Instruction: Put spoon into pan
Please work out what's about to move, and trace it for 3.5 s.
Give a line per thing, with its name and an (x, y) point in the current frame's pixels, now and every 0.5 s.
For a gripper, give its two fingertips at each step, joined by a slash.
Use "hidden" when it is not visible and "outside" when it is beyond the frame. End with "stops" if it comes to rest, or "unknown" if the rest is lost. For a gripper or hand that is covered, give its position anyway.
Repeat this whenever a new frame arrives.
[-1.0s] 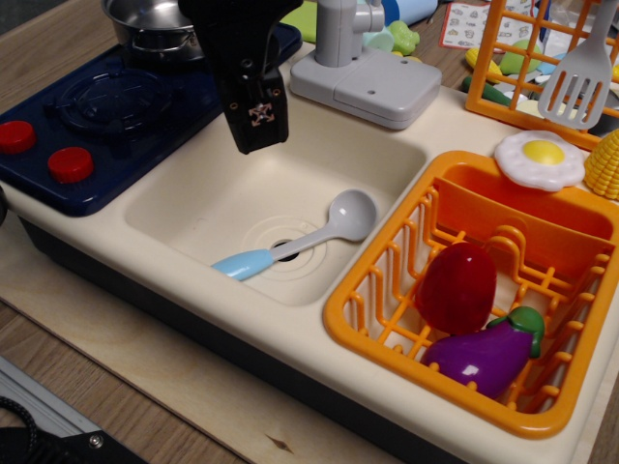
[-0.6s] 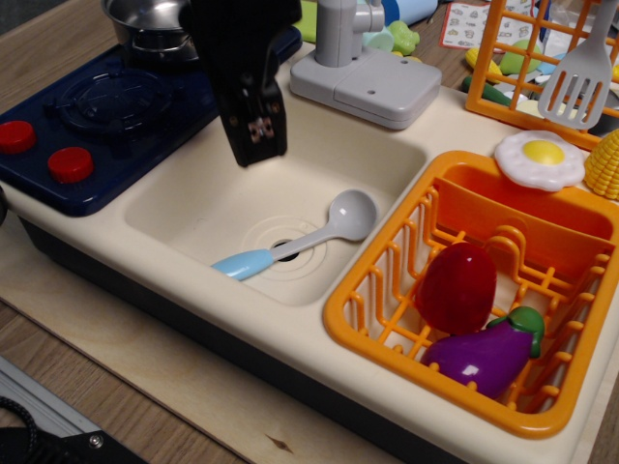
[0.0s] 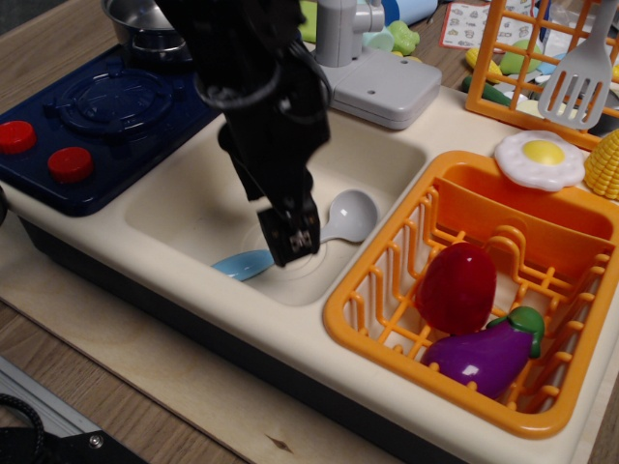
gray spoon with blue handle: (299, 241) (299, 243) (283, 243) (259, 215) (200, 138) (149, 56) hidden (155, 14)
black robot gripper: (295, 261)/(256, 199) (293, 272)/(261, 218) (286, 269)/(275, 244) (267, 237)/(260, 218) (212, 158)/(206, 141) (155, 78)/(150, 62) outside outside

